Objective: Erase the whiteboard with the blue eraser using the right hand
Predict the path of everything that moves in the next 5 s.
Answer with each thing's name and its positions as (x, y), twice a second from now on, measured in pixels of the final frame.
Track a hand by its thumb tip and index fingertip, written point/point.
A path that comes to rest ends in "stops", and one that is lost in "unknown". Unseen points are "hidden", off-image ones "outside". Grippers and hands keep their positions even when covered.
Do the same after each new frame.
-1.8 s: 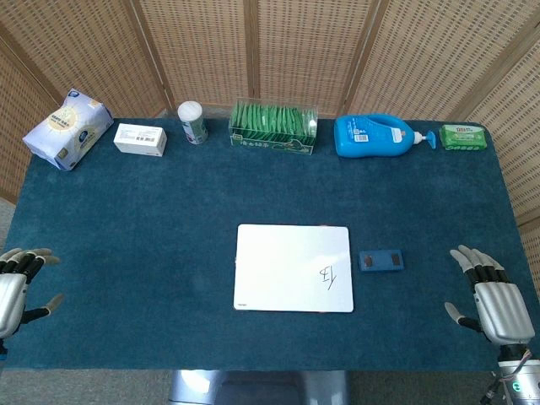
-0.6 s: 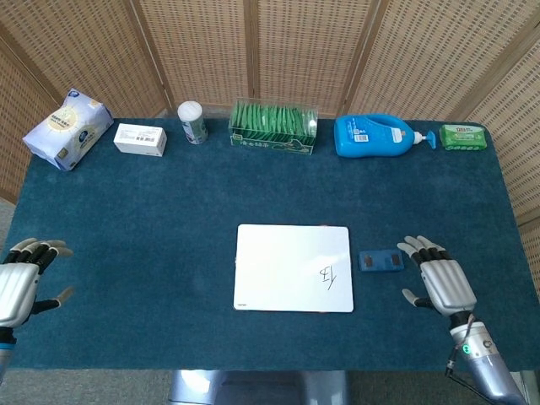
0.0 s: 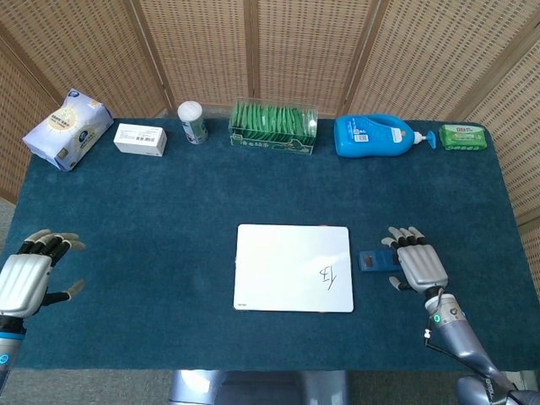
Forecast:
blue eraser: (381, 261) (381, 261) (381, 261) (379, 259) (364, 263) (340, 272) (315, 277) (317, 274) (325, 270) (319, 266) (319, 262)
right hand: (391, 278)/(382, 241) (391, 275)/(382, 241) (391, 275)/(383, 243) (387, 271)/(380, 246) (372, 275)/(365, 250) (350, 283)/(340, 258) (327, 286)/(316, 262) (328, 283)/(317, 259) (336, 281)/(327, 256) (330, 277)/(321, 252) (329, 273)/(322, 247)

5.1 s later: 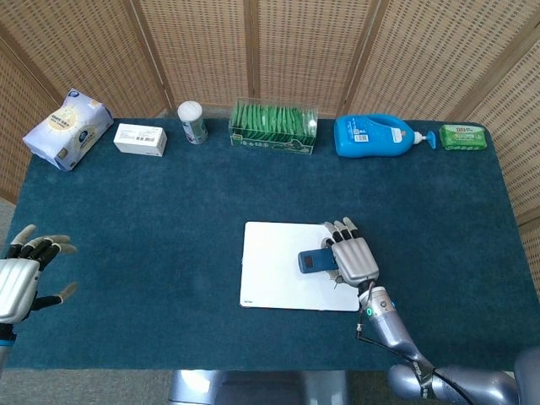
blue eraser: (320, 261) (330, 267) (343, 272) (343, 270) (341, 266) (350, 274) (346, 276) (337, 269) (339, 277) (330, 280) (321, 271)
right hand: (330, 272)/(323, 246) (340, 278)/(333, 252) (352, 283)/(345, 258) (352, 280)/(345, 255) (350, 276)/(343, 252) (359, 285)/(353, 260) (356, 286)/(348, 261) (348, 279)/(338, 255) (350, 287)/(341, 263) (342, 289)/(331, 265) (333, 280)/(322, 257)

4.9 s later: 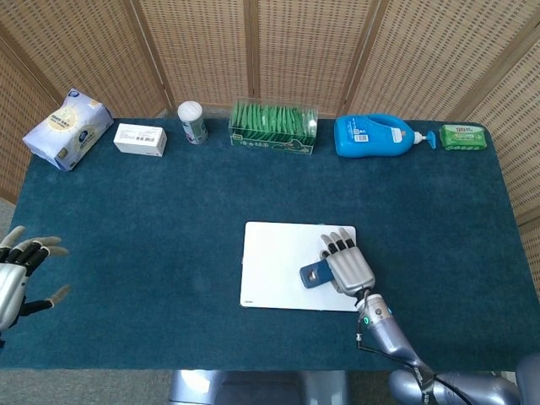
blue eraser: (321, 272) (321, 268) (337, 283) (330, 282) (328, 256) (338, 264) (336, 282) (338, 283) (343, 281) (348, 286) (343, 286)
right hand: (333, 281)/(321, 257) (332, 278)/(322, 254) (347, 293)/(338, 268) (342, 291)/(331, 267) (341, 266)/(330, 241) (350, 274)/(339, 250) (348, 292)/(337, 268) (350, 292)/(339, 269) (355, 290)/(344, 267) (360, 296)/(349, 271) (355, 295)/(343, 272)

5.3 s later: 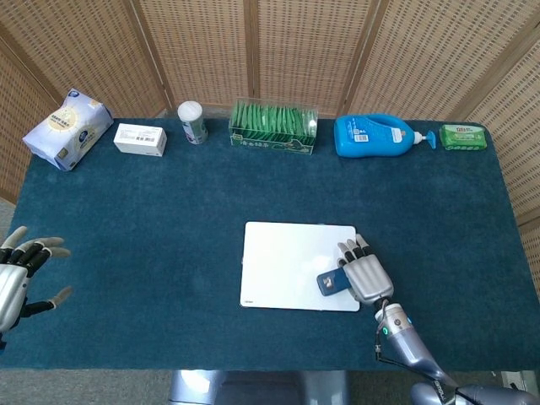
blue eraser: (338, 280) (349, 261) (376, 258) (377, 265) (355, 273) (347, 283) (341, 283) (335, 279) (347, 277) (377, 263) (386, 265)
left hand: (71, 288)/(70, 253) (72, 287)/(72, 252) (76, 287)/(76, 253) (80, 287)/(81, 253) (79, 288)/(79, 254) (82, 287)/(82, 253) (78, 287)/(79, 253) (74, 288)/(74, 254) (78, 287)/(79, 252) (85, 286)/(86, 252) (83, 287)/(84, 252)
right hand: (350, 289)/(338, 265) (361, 270)/(350, 246) (386, 269)/(378, 244) (387, 275)/(380, 251) (365, 283)/(356, 258) (358, 293)/(348, 269) (352, 292)/(341, 268) (347, 289)/(335, 265) (359, 286)/(347, 262) (388, 274)/(379, 249) (395, 276)/(388, 250)

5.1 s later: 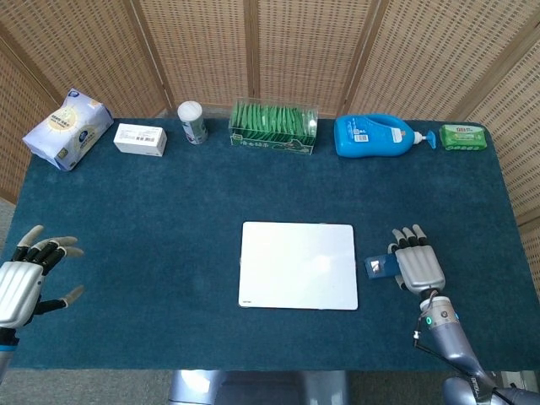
blue eraser: (387, 265) (389, 266) (381, 268) (379, 268) (361, 273) (343, 271) (341, 274) (347, 284) (344, 285) (339, 284) (338, 272)
left hand: (83, 287)/(84, 252) (84, 287)/(85, 253) (82, 287)/(83, 253) (83, 287)/(84, 253) (82, 288)/(82, 254) (76, 289)/(76, 255) (74, 289)/(74, 256) stops
right hand: (397, 276)/(390, 251) (398, 277)/(391, 252) (390, 279)/(383, 253) (388, 279)/(381, 254) (371, 283)/(362, 258) (355, 280)/(344, 256) (353, 283)/(342, 260) (358, 294)/(348, 269) (356, 295)/(345, 271) (351, 293)/(339, 269) (350, 281)/(338, 256)

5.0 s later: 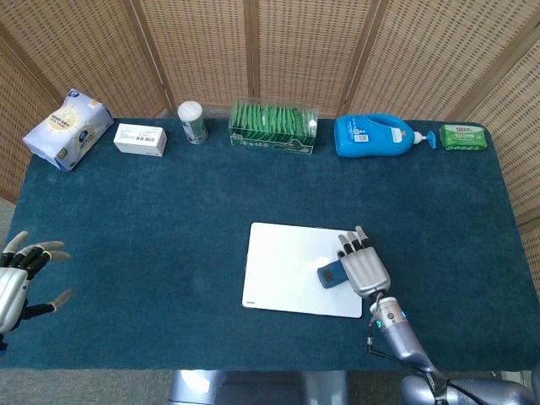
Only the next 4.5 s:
blue eraser: (338, 272) (353, 273) (365, 283) (353, 281) (344, 276) (356, 270) (379, 265) (395, 266) (400, 264) (394, 258)
left hand: (72, 290)/(71, 256) (73, 290)/(73, 256) (78, 289)/(78, 256) (70, 291)/(69, 257) (64, 292)/(63, 259) (69, 292)/(68, 258) (77, 291)/(76, 257) (81, 292)/(81, 258) stops
right hand: (350, 281)/(338, 256) (364, 282)/(353, 257) (376, 292)/(366, 267) (364, 289)/(353, 267) (355, 284)/(342, 261) (368, 279)/(356, 255) (391, 275)/(380, 250) (406, 277)/(397, 251) (410, 278)/(403, 246) (402, 269)/(403, 225)

